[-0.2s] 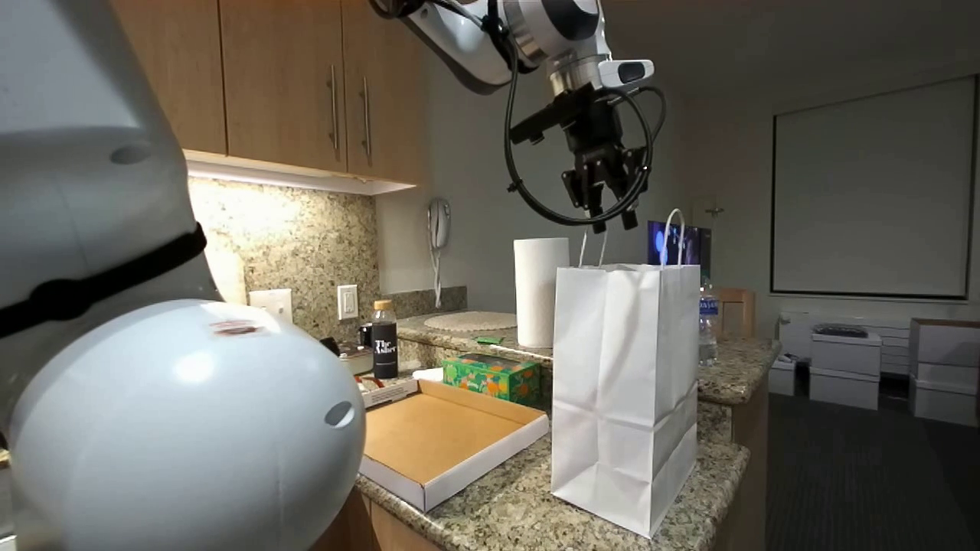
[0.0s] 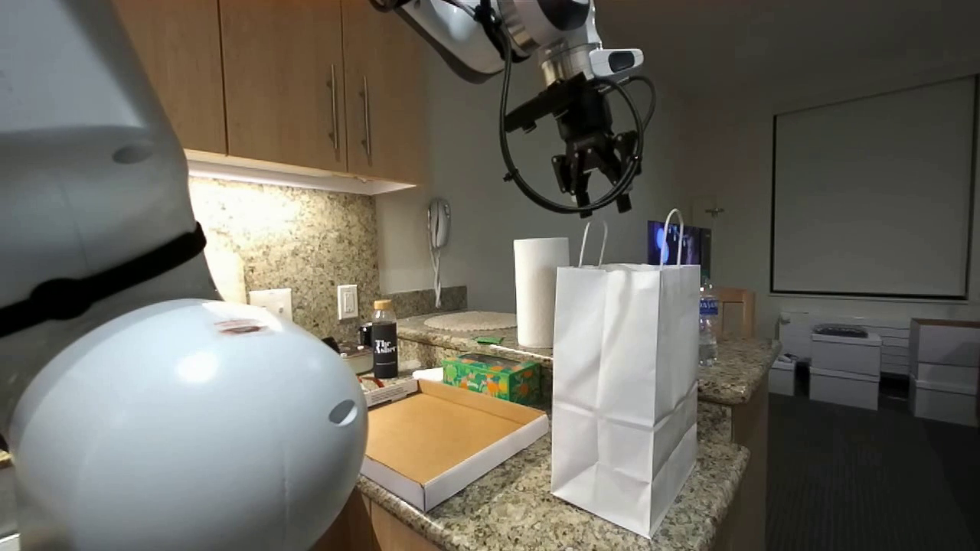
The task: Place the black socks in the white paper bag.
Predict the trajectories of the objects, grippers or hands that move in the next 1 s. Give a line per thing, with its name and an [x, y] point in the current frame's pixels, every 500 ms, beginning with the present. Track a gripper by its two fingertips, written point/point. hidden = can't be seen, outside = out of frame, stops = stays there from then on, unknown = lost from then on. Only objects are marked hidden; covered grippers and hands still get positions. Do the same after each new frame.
gripper: [624, 211]/[589, 217] [532, 168]/[490, 174] [453, 193]/[412, 192]

